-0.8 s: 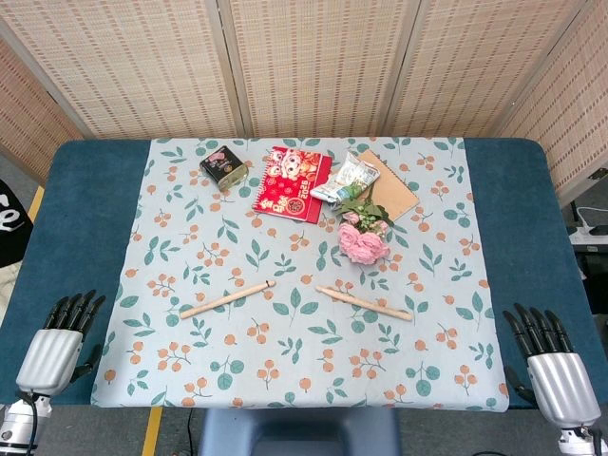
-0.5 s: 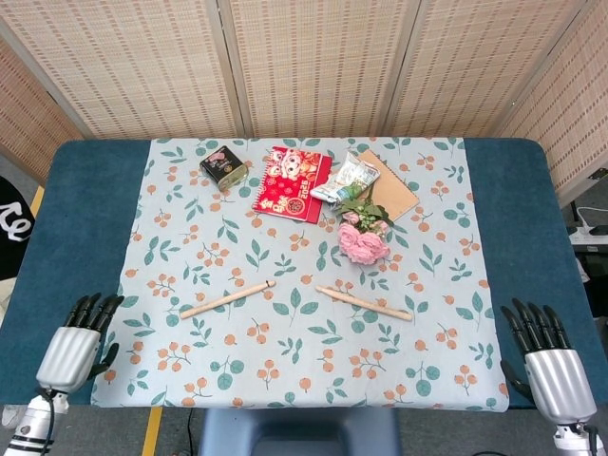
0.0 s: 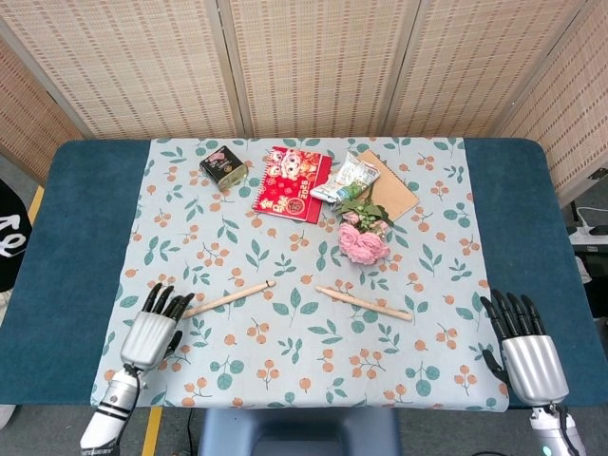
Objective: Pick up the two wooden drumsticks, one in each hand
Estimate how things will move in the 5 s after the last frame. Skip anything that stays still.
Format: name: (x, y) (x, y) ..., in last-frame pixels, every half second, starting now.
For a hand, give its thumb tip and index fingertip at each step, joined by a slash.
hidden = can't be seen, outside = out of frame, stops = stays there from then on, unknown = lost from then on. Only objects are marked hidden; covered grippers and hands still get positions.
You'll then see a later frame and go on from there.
wooden drumstick with dark mark: (228, 299) (228, 299) (225, 299) (221, 298) (213, 293) (204, 291) (202, 290) (198, 283) (199, 276) (231, 286) (263, 300)
plain wooden drumstick: (365, 303) (365, 303) (365, 303) (365, 303) (365, 303) (364, 304) (365, 306) (364, 306) (344, 313) (317, 315) (307, 312)
left robot hand: (180, 333)/(193, 294) (210, 326)/(220, 295) (208, 318)/(214, 294) (204, 311)/(206, 291) (190, 307)/(194, 287) (179, 305)/(183, 286) (178, 304)/(181, 285) (175, 298)/(177, 280) (178, 293)/(180, 274) (207, 303)/(210, 283) (234, 315)/(239, 296)
right robot hand: (485, 351)/(482, 298) (487, 348)/(484, 294) (484, 349)/(480, 296) (474, 346)/(468, 297) (424, 329)/(418, 298) (382, 316)/(380, 295) (380, 314)/(380, 295) (381, 314)/(380, 295) (368, 322)/(364, 302) (346, 326)/(342, 304) (335, 322)/(331, 301)

